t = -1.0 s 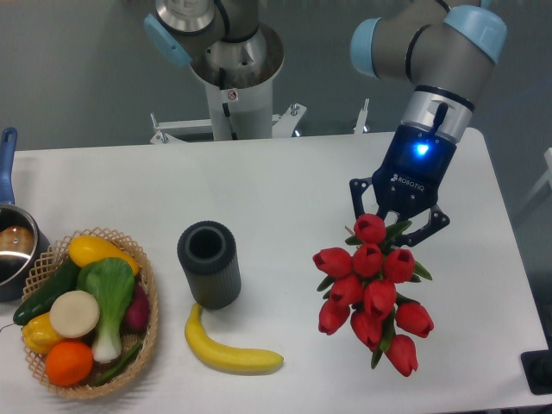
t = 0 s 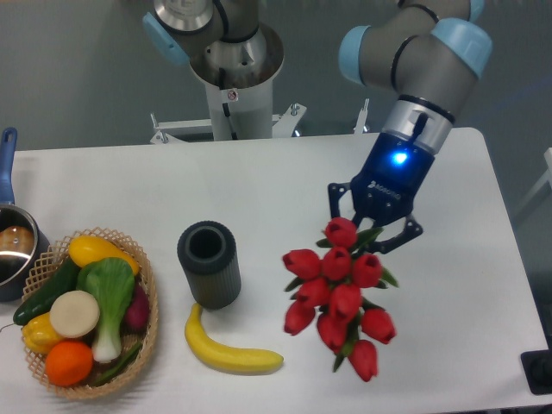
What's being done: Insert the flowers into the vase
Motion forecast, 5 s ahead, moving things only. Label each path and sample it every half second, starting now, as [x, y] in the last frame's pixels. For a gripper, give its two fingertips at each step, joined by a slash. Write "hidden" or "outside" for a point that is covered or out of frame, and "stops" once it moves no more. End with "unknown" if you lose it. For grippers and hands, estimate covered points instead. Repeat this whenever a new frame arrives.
red tulip bouquet: [340, 291] [249, 223] [174, 168] [157, 159] [164, 172] [183, 199] [194, 210] [197, 216] [196, 222] [197, 229] [197, 236]
gripper: [355, 272]/[342, 265] [266, 255]/[255, 245] [203, 210]/[194, 199] [177, 205]/[170, 194] [179, 211]/[171, 200] [197, 234]/[189, 224] [209, 241]/[201, 232] [208, 243]/[200, 234] [209, 247]/[200, 237] [211, 251]/[200, 237] [217, 254]/[198, 230]

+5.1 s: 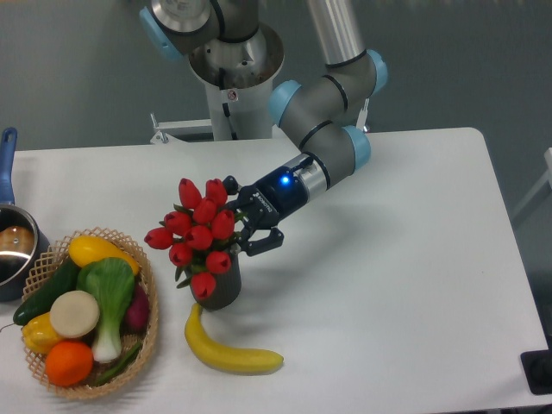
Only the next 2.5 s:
gripper: [218, 255]/[198, 230] [238, 257]/[204, 218] [257, 243]/[221, 210] [367, 232]/[324, 210] [511, 163]/[454, 157] [539, 104]/[484, 94]

